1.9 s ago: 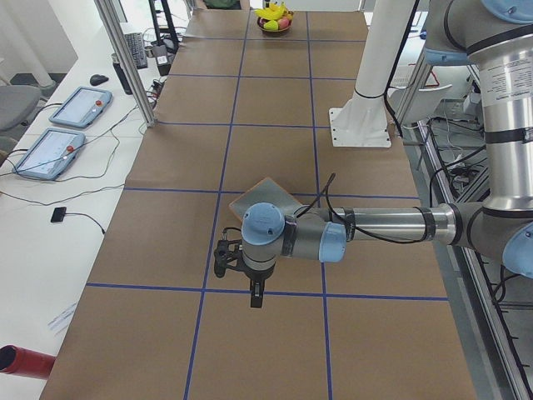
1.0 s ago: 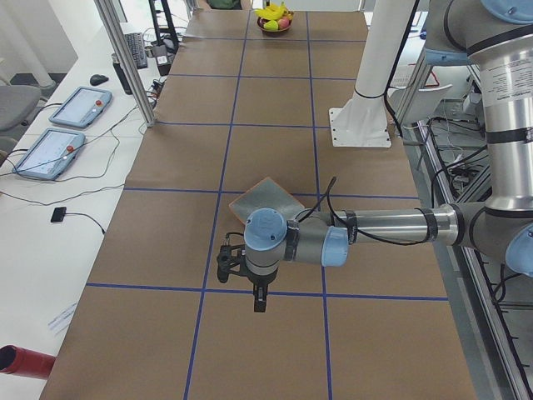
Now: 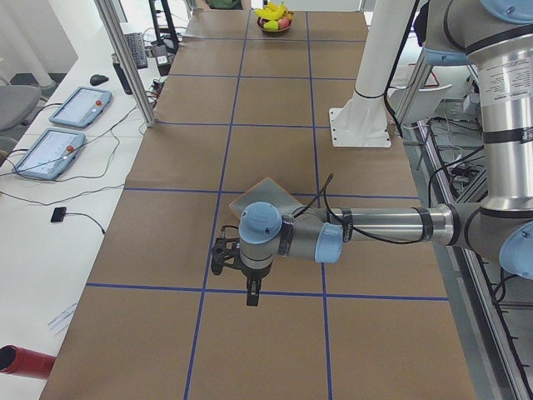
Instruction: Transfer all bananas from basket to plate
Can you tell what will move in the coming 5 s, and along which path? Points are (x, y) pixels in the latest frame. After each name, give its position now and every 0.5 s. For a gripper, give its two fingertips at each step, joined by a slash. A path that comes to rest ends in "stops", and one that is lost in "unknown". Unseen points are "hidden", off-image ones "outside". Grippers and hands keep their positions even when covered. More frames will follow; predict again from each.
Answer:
robot's left gripper: (252, 299)/(255, 268) (250, 300)/(254, 269) (247, 298)/(251, 268) (242, 293)/(246, 263) (239, 290)/(243, 260) stops

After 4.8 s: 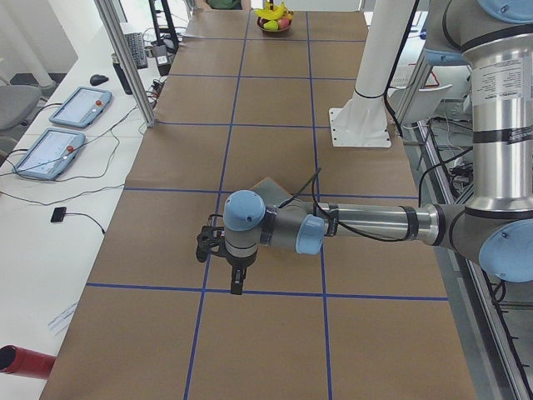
yellow banana: (272, 11) (272, 11) (272, 11) (272, 11) (272, 9) (272, 8) hidden hidden hidden (242, 38) (249, 48)
robot's left gripper: (237, 288)/(242, 259) (237, 288)/(242, 258) (237, 288)/(242, 258) (237, 288)/(242, 258) (237, 288)/(242, 259) (237, 287)/(242, 257) (239, 285)/(244, 255) (240, 286)/(245, 257) (234, 283)/(239, 253) (208, 239)/(214, 211) (211, 169)/(215, 145)
robot's right gripper: (273, 8)/(273, 5) (273, 8)/(273, 6) (270, 7)/(270, 5) (271, 6)/(271, 4) (273, 6)/(272, 4) (272, 3)/(272, 0) outside outside outside (233, 28)/(234, 25) (245, 56)/(246, 54)

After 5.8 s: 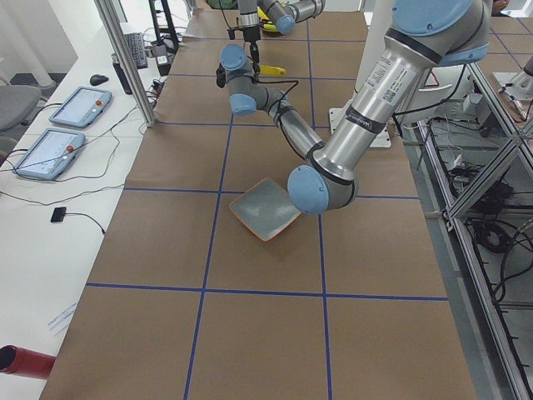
robot's left gripper: (252, 105)/(256, 83) (259, 84)/(265, 63) (267, 84)/(272, 64) (273, 83)/(277, 63) (275, 83)/(279, 63) (274, 79)/(278, 59) (276, 78)/(278, 61) (278, 77)/(280, 65) (280, 76)/(282, 68) stops
robot's right gripper: (258, 72)/(258, 70) (262, 77)/(261, 75) (262, 76)/(261, 74) (262, 75)/(261, 74) (263, 71)/(261, 70) (263, 71)/(261, 70) (263, 71)/(261, 70) (263, 70)/(261, 69) (262, 71)/(261, 69) (261, 67)/(259, 65) (256, 62)/(255, 60)

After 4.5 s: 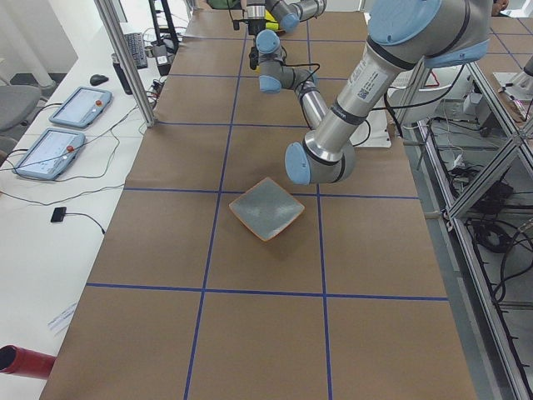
yellow banana: hidden hidden (263, 82) (250, 110) (250, 142) (268, 178) (270, 197) (268, 204) stops
robot's left gripper: (281, 77)/(282, 68) (280, 78)/(281, 69) (272, 85)/(272, 76) (250, 113)/(250, 105) (260, 149)/(261, 141) (280, 187)/(280, 180) (279, 205)/(280, 198) (277, 211)/(278, 204) (264, 212)/(268, 196) (246, 207)/(251, 188) (242, 200)/(247, 181)
robot's right gripper: (261, 67)/(259, 65) (256, 61)/(255, 60) (248, 48)/(250, 47) (245, 43)/(246, 40) (243, 46)/(244, 40) (243, 46)/(244, 40) (243, 46)/(244, 40) (243, 46)/(243, 39) (241, 43)/(242, 37) (246, 31)/(244, 23) (253, 12)/(251, 5)

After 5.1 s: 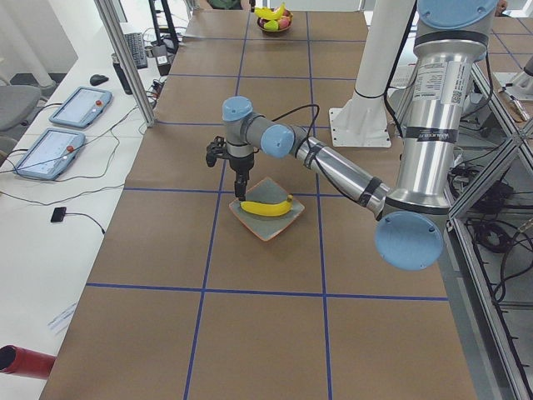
robot's left gripper: (242, 200)/(246, 181) (241, 199)/(246, 180) (240, 198)/(244, 179) (237, 197)/(241, 178) (237, 194)/(241, 175) (236, 192)/(241, 173) (235, 187)/(240, 169) (235, 185)/(240, 166) (236, 183)/(241, 164) stops
robot's right gripper: (254, 12)/(252, 4) (256, 8)/outside (261, 15)/(259, 5) (259, 15)/(258, 3) (256, 16)/(256, 3) (256, 20)/(257, 7) (258, 20)/(259, 7) (259, 19)/(260, 5) (261, 17)/(261, 8) stops

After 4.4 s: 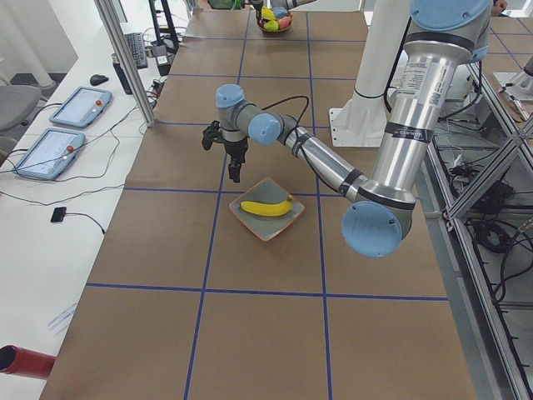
yellow banana: (270, 14) (269, 13) (269, 11) (263, 8) (252, 4) (249, 16) (251, 39) (252, 61) (258, 74) (263, 77) (266, 79)
robot's left gripper: (237, 182)/(242, 164) (237, 181)/(243, 163) (237, 180)/(242, 162) (237, 179)/(242, 161) (235, 178)/(240, 160) (231, 163)/(234, 145) (237, 140)/(237, 120) (244, 112)/(241, 91) (249, 94)/(246, 72) (258, 89)/(254, 68) (262, 90)/(259, 69)
robot's right gripper: (262, 17)/(262, 8) (262, 16)/(262, 9) (260, 16)/(260, 9) (259, 10)/(259, 3) (247, 3)/outside (229, 19)/(230, 14) (228, 49)/(230, 44) (233, 69)/(236, 66) (241, 76)/(245, 74) stops

